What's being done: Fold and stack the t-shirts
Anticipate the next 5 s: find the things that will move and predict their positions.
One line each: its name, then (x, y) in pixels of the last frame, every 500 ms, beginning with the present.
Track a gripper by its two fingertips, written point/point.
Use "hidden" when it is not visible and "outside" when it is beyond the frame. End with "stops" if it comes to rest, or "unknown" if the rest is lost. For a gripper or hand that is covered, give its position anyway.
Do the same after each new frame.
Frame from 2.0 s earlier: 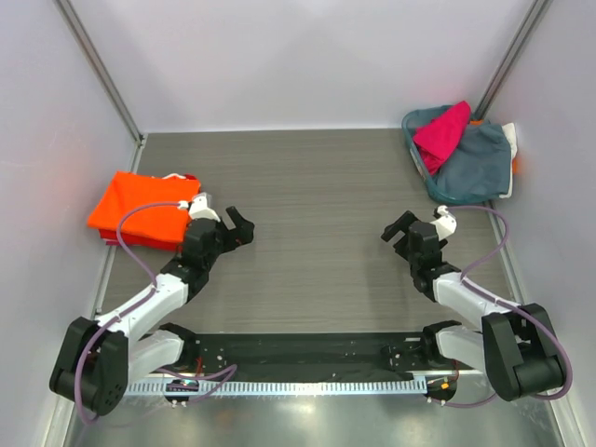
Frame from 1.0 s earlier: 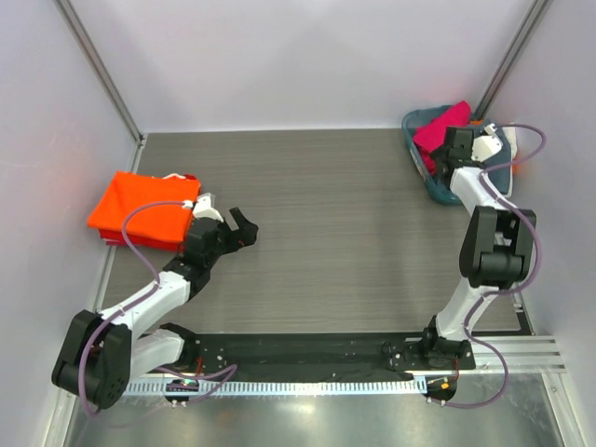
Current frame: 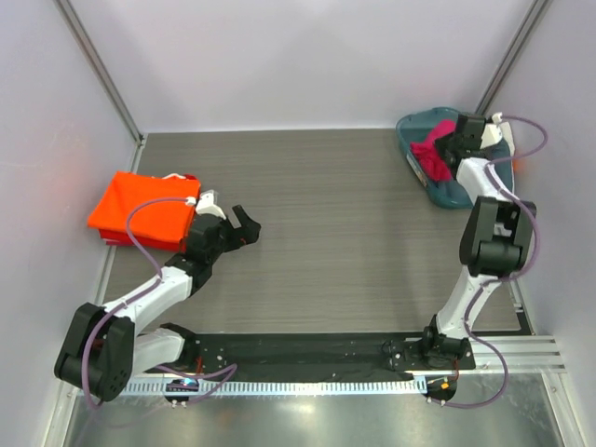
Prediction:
pink t-shirt: (436, 150) (326, 207) (293, 247) (290, 254) (290, 254) (290, 254) (289, 255) (289, 260) (289, 253) (304, 177) (329, 260)
robot's left gripper: (233, 232)/(259, 224) (233, 231)/(259, 224) (238, 233)/(264, 226) (222, 248)/(247, 238) (233, 253)/(251, 246) (252, 252)/(257, 249) (255, 259)/(255, 259) (251, 268)/(251, 268) (247, 274)/(247, 274) (194, 175)/(194, 175) (209, 272)/(209, 272)
robot's right gripper: (436, 142)/(436, 143) (386, 137)/(406, 150) (363, 239)/(375, 245) (338, 260)/(350, 261) (297, 252)/(312, 250) (269, 237)/(287, 235) (250, 242)/(269, 237) (282, 235)/(282, 235) (293, 213)/(293, 213) (388, 164)/(388, 164) (386, 249)/(416, 261)

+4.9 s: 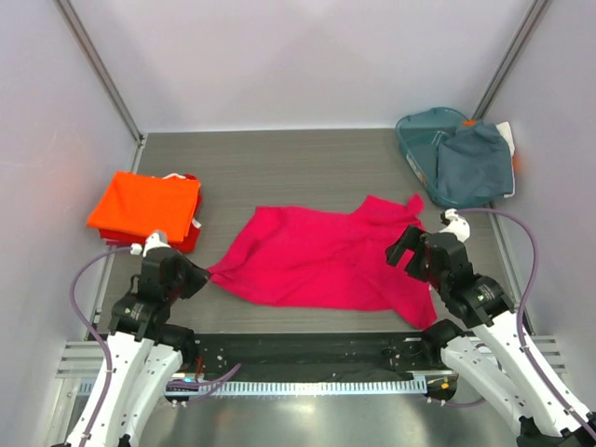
pink t-shirt: (329, 259) (332, 266) (332, 266) (332, 266) (332, 266) (332, 266) (332, 266) (333, 263) (333, 250) (333, 237) (332, 196)
robot's left gripper: (208, 272)/(208, 272) (212, 270)/(212, 270) (212, 267)/(212, 267) (212, 267)/(212, 267) (212, 266)/(212, 266) (213, 265)/(213, 265) (213, 265)/(213, 265) (213, 262)/(213, 262) (189, 203)/(189, 203) (180, 234)/(180, 234) (184, 194)/(184, 194)
robot's right gripper: (387, 250)/(417, 263) (386, 243)/(412, 253) (407, 237)/(424, 248) (413, 250)/(427, 262) (425, 254)/(436, 264) (423, 251)/(433, 260) (426, 259)/(427, 260) (433, 229)/(433, 229) (452, 125)/(452, 125) (460, 166)/(460, 166) (452, 120)/(452, 120)

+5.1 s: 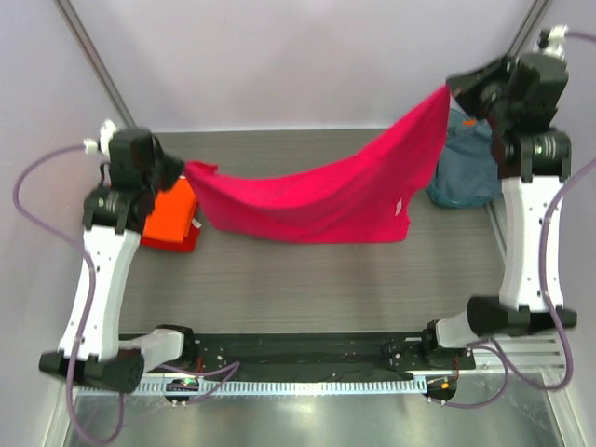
pink t-shirt: (332, 188) (322, 152) (303, 226) (303, 228) (304, 228) (304, 228) (304, 228) (304, 228) (307, 223) (326, 201) (337, 195)
robot's left gripper: (181, 160)/(181, 160) (176, 150)/(176, 150) (197, 269)/(210, 244) (209, 275)/(228, 259) (223, 267)/(236, 264) (224, 270)/(233, 269) (224, 269)/(235, 269) (229, 270)/(233, 270) (223, 262)/(223, 262) (196, 242)/(196, 242) (165, 170)/(165, 170)
robot's right gripper: (451, 82)/(451, 82) (445, 87)/(445, 87) (424, 227)/(424, 228) (423, 240)/(423, 241) (421, 241)/(422, 242) (420, 241)/(421, 242) (420, 240)/(421, 241) (420, 240)/(421, 241) (422, 238)/(422, 239) (444, 194)/(444, 194) (489, 93)/(489, 93)

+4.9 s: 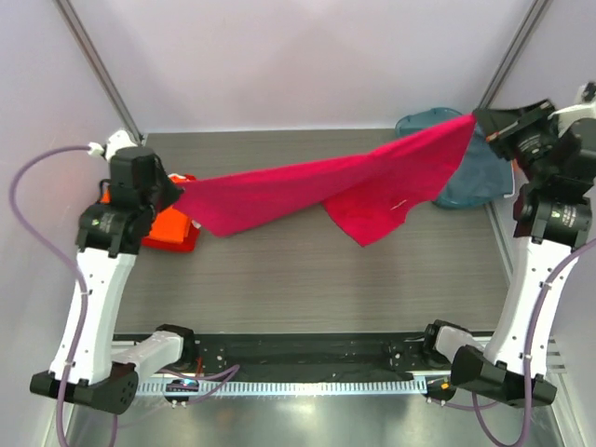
pink t-shirt: (341, 183) (321, 245) (322, 267) (327, 190) (331, 114) (314, 175) (312, 198) (308, 204) (307, 202) (308, 196) (308, 195)
robot's left gripper: (174, 185)/(174, 185) (97, 187)/(97, 187) (153, 177)/(153, 177) (183, 114)/(183, 114) (200, 107)/(200, 107) (216, 227)/(216, 227) (208, 252)/(208, 252) (202, 272)/(202, 272) (202, 260)/(202, 260) (200, 241)/(200, 241) (200, 234)/(200, 234)
robot's right gripper: (479, 111)/(479, 111) (530, 138)/(530, 138) (495, 90)/(495, 90) (473, 29)/(473, 29) (466, 61)/(466, 61) (416, 198)/(416, 198) (413, 243)/(413, 243) (419, 247)/(419, 247) (427, 214)/(427, 214) (413, 182)/(413, 182) (407, 164)/(407, 164)

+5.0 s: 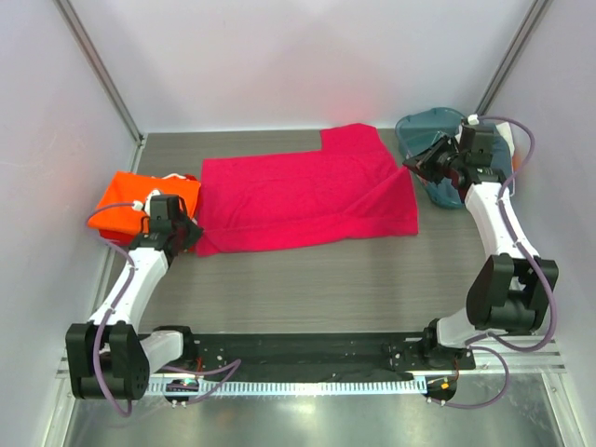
pink t-shirt: (308, 195) (308, 194) (308, 192) (308, 191) (308, 190) (308, 190) (308, 190) (308, 190) (308, 190) (321, 198) (330, 205)
robot's left gripper: (200, 233)/(200, 233) (201, 228)/(201, 228) (200, 218)/(200, 218) (200, 215)/(200, 215) (201, 213)/(201, 213) (201, 213)/(205, 210) (195, 205)/(208, 195) (195, 239)/(210, 225) (196, 247)/(210, 232) (198, 252)/(212, 238) (211, 267)/(222, 252)
robot's right gripper: (406, 163)/(406, 163) (405, 157)/(405, 157) (405, 151)/(406, 151) (404, 148)/(404, 148) (402, 144)/(402, 144) (393, 139)/(402, 150) (401, 177)/(411, 188) (407, 215)/(415, 226) (408, 220)/(413, 228) (424, 230)/(424, 230) (438, 259)/(439, 260)

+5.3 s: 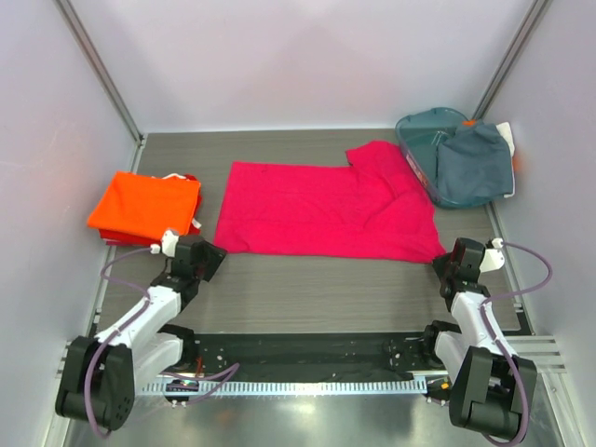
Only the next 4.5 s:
pink t-shirt: (331, 207) (331, 207) (332, 208) (327, 212) (324, 209) (322, 228) (326, 228) (335, 211) (326, 211) (317, 136)
robot's left gripper: (215, 262)/(223, 250) (216, 253)/(219, 246) (211, 243)/(211, 243) (205, 249)/(205, 249) (185, 214)/(185, 214) (194, 274)/(194, 274) (188, 254)/(188, 254) (146, 190)/(146, 190) (147, 158)/(147, 158) (165, 94)/(165, 93)
robot's right gripper: (439, 259)/(439, 259) (439, 259)/(440, 259) (439, 260)/(439, 261) (442, 254)/(442, 255) (457, 194)/(457, 194) (446, 269)/(446, 269) (458, 248)/(458, 249) (521, 162)/(522, 162) (498, 135)/(498, 135) (463, 79)/(463, 79)

